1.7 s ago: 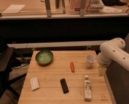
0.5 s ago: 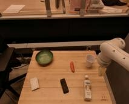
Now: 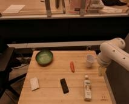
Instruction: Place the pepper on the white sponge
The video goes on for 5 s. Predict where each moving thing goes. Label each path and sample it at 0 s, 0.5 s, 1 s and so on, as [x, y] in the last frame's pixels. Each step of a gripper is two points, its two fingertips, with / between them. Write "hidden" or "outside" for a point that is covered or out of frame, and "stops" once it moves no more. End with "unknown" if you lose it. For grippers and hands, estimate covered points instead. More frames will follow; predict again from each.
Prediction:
robot's right gripper: [99, 75]/[96, 60] [95, 73]/[91, 58] [92, 71]/[87, 57] [89, 69]/[83, 56] [86, 67]/[80, 54] [84, 65]/[78, 53] [82, 64]/[75, 53] [81, 65]/[73, 54] [79, 65]/[72, 55] [78, 66]/[70, 57] [77, 66]/[68, 58]

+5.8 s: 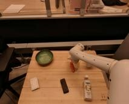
red pepper: [72, 67] [72, 67] [72, 67] [71, 67] [71, 68] [68, 67] [65, 64] [63, 64] [61, 64] [60, 64] [58, 64]
robot's right gripper: [76, 67]/[67, 60] [76, 68]/[67, 60] [76, 68]/[68, 61] [74, 67]/[70, 63] [72, 65]/[71, 65] [70, 64]/[69, 63] [67, 62]/[65, 61] [64, 62]/[63, 61] [63, 61]/[62, 60] [61, 61]/[60, 60] [58, 61]/[56, 60]

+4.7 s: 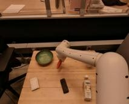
red pepper: [59, 64] [56, 64] [53, 66] [51, 68] [48, 69] [46, 71] [45, 72] [43, 73] [42, 75] [40, 76] [39, 77]
robot's right gripper: [60, 61]/[59, 60] [57, 61]/[56, 60] [54, 62]/[52, 62] [51, 64]/[49, 63] [49, 65]/[48, 65] [46, 66]/[45, 66] [44, 68]/[42, 67] [41, 69]/[40, 69] [40, 70]/[38, 70] [39, 71]/[37, 71] [37, 72]/[35, 72]

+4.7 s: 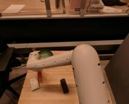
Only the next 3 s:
red pepper: [40, 76] [38, 77] [37, 78] [36, 79] [35, 80] stops
robot's right gripper: [38, 72]/[37, 72] [36, 73]/[35, 73] [35, 74]/[34, 74] [34, 75]/[33, 75] [33, 76]/[32, 76] [33, 76]/[31, 76] [33, 76]/[31, 77]

